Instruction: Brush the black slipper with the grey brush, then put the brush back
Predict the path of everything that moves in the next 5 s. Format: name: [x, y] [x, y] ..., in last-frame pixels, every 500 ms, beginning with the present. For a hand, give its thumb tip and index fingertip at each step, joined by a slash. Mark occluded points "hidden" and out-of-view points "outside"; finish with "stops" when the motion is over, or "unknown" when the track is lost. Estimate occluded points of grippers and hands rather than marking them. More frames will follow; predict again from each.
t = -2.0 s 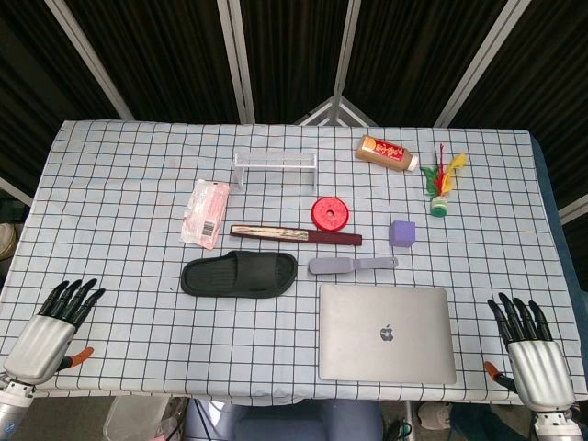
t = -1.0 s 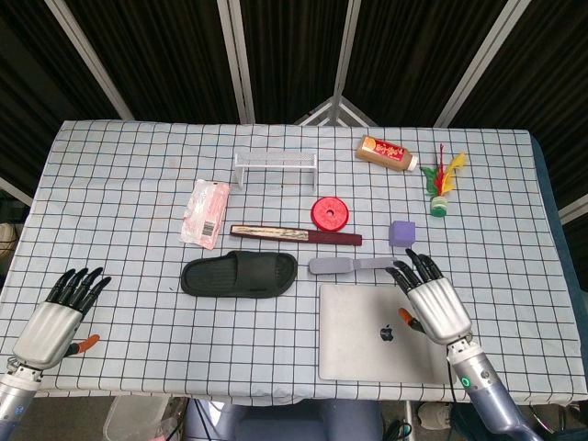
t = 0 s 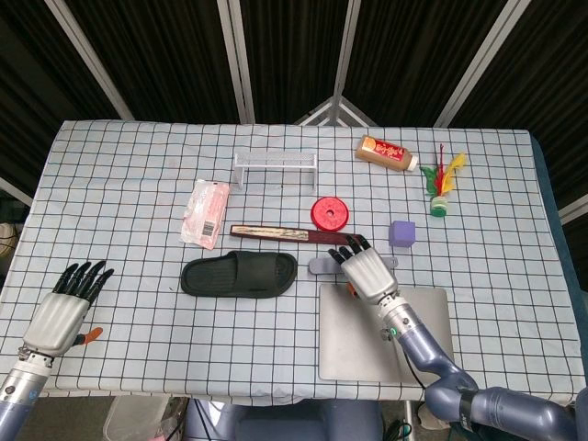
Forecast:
grey brush: [351, 265] [351, 265] [351, 265] [352, 265] [352, 266] [349, 265] [347, 262] [339, 260] [317, 267] [300, 272] [282, 278]
left robot hand: [101, 329]/[113, 270] [97, 324]/[107, 266] [95, 325]/[104, 266] [95, 326]/[104, 266] [94, 326]/[104, 266] [94, 327]/[103, 268] [101, 322]/[115, 272] [126, 312]/[145, 273] [167, 307]/[186, 275] [180, 311]/[201, 279] [189, 312]/[210, 279]
right robot hand: [348, 283]/[329, 251] [342, 280]/[322, 246] [339, 280]/[321, 252] [339, 279]/[323, 253] [339, 278]/[323, 254] [336, 278]/[320, 253] [335, 278]/[318, 250] [327, 276]/[311, 250] [305, 281]/[290, 256] [287, 286]/[271, 262] [271, 291]/[254, 269]

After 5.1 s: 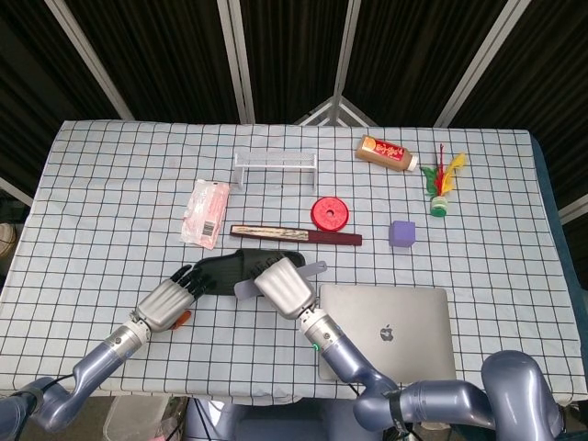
grey brush: [278, 279] [277, 277] [282, 274] [288, 272] [291, 270] [293, 268] [287, 275] [297, 265] [304, 259] [348, 243] [405, 254]
left robot hand: [190, 311]/[211, 279] [195, 316]/[217, 284] [195, 317]/[220, 286] [195, 319]/[221, 288] [195, 320]/[220, 289] [195, 320]/[220, 289] [195, 320]/[220, 289] [193, 323]/[219, 292] [191, 327]/[216, 296] [176, 323]/[204, 291] [161, 322]/[187, 289]
right robot hand: [267, 292]/[251, 270] [266, 289]/[248, 266] [271, 287]/[253, 264] [277, 285]/[259, 262] [280, 283]/[262, 261] [281, 283]/[263, 261] [272, 290]/[254, 268] [281, 281]/[264, 259] [288, 274]/[272, 252] [324, 262]/[310, 243] [378, 270]/[365, 253]

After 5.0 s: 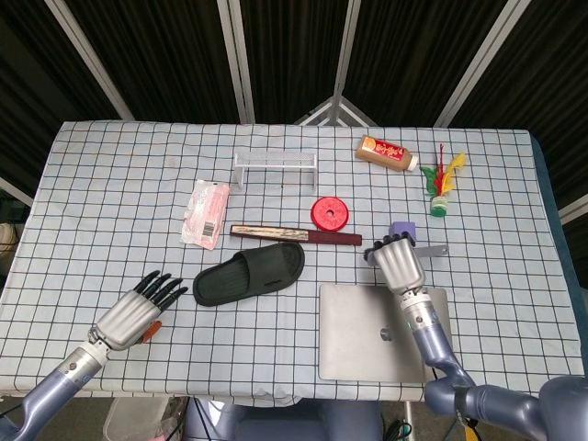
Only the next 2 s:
grey brush: [405, 254] [414, 270] [401, 273] [396, 267] [397, 265]
right robot hand: [378, 270]/[365, 253] [384, 286]/[374, 272] [373, 288]/[361, 272] [369, 285]/[354, 248] [367, 284]/[350, 250]

